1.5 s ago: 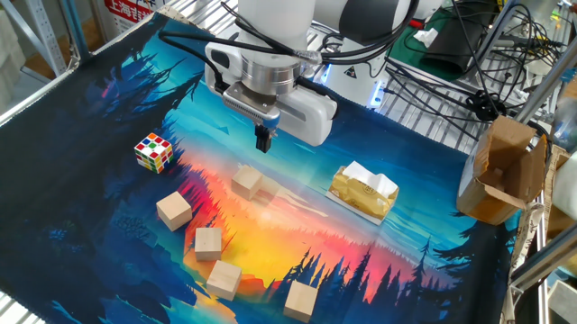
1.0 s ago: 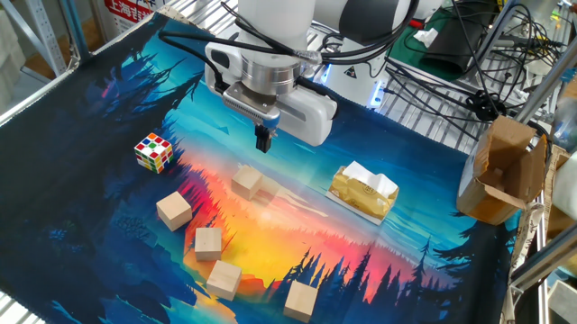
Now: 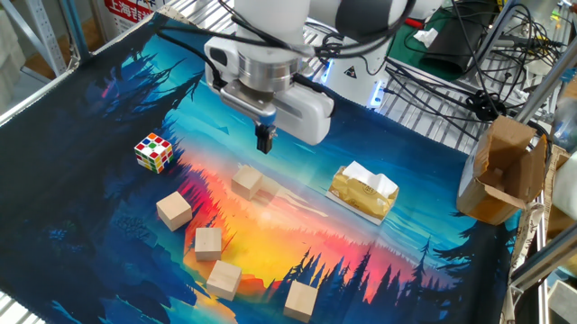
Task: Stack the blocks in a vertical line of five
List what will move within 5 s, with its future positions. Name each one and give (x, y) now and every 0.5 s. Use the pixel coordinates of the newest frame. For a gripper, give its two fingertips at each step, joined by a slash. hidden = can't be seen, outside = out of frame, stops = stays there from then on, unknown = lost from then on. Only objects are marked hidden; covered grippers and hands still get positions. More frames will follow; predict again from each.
gripper: (264, 150)/(264, 150) (273, 156)/(273, 156) (282, 170)/(282, 170) (280, 185)/(280, 185) (279, 197)/(279, 197) (285, 208)/(285, 208) (282, 218)/(282, 218) (282, 218)/(282, 218) (281, 218)/(281, 218) (282, 218)/(282, 218) (285, 224)/(285, 224)

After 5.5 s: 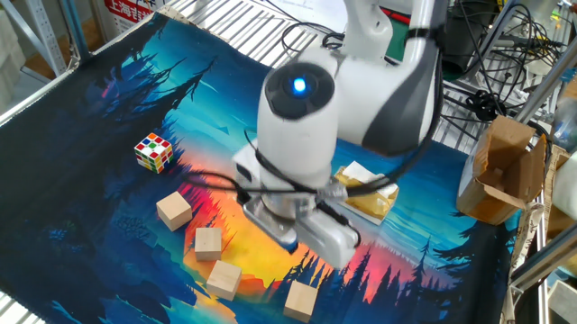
gripper: (290, 249)/(290, 249) (293, 271)/(293, 271) (294, 283)/(294, 283) (294, 292)/(294, 292) (293, 292)/(293, 292) (293, 292)/(293, 292) (293, 292)/(293, 292) (275, 286)/(318, 304) (282, 292)/(325, 309) stops

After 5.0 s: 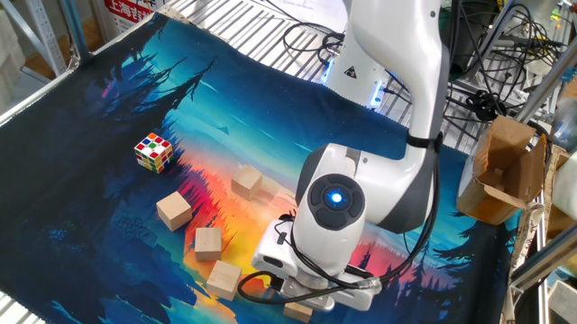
wooden block: (301, 301) (301, 301) (302, 301) (302, 302) (303, 302) (303, 302) (304, 288) (304, 273) (304, 260) (288, 242) (284, 237)
gripper: (283, 292)/(324, 308) (282, 293)/(324, 308) (283, 293)/(324, 309) (283, 293)/(324, 309) (283, 293)/(324, 309) (292, 295)/(315, 304) (296, 285)/(318, 296) (297, 254)/(319, 267) (292, 244)/(314, 258) (280, 228)/(300, 242) (279, 224)/(298, 239)

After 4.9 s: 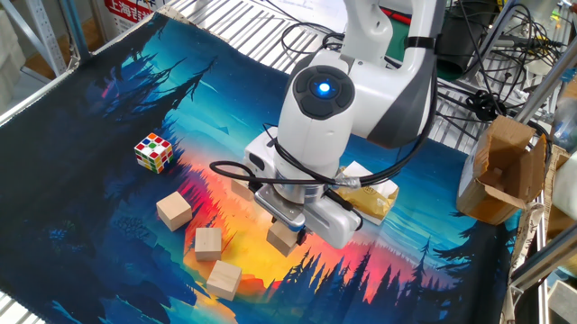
wooden block: (284, 237) (284, 237) (284, 237) (284, 236) (284, 236) (291, 225) (287, 210) (281, 196) (266, 182) (252, 172) (248, 170)
gripper: (279, 224)/(298, 239) (279, 224)/(298, 240) (278, 223)/(297, 239) (278, 222)/(296, 239) (279, 222)/(297, 239) (287, 212)/(305, 228) (281, 194)/(299, 208) (276, 185)/(295, 198) (258, 172)/(277, 184) (245, 164)/(264, 174) (241, 163)/(260, 173)

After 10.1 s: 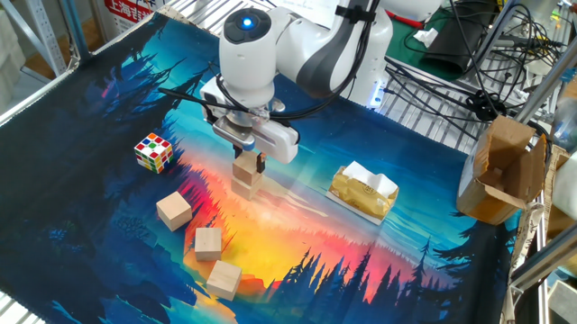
gripper: (242, 160)/(259, 170) (242, 161)/(259, 170) (242, 162)/(258, 172) (242, 162)/(258, 173) (242, 162)/(258, 172) (242, 162)/(258, 172) (235, 156)/(264, 176) (233, 151)/(261, 175) (232, 150)/(257, 179) (228, 157)/(246, 190) (223, 168)/(235, 203)

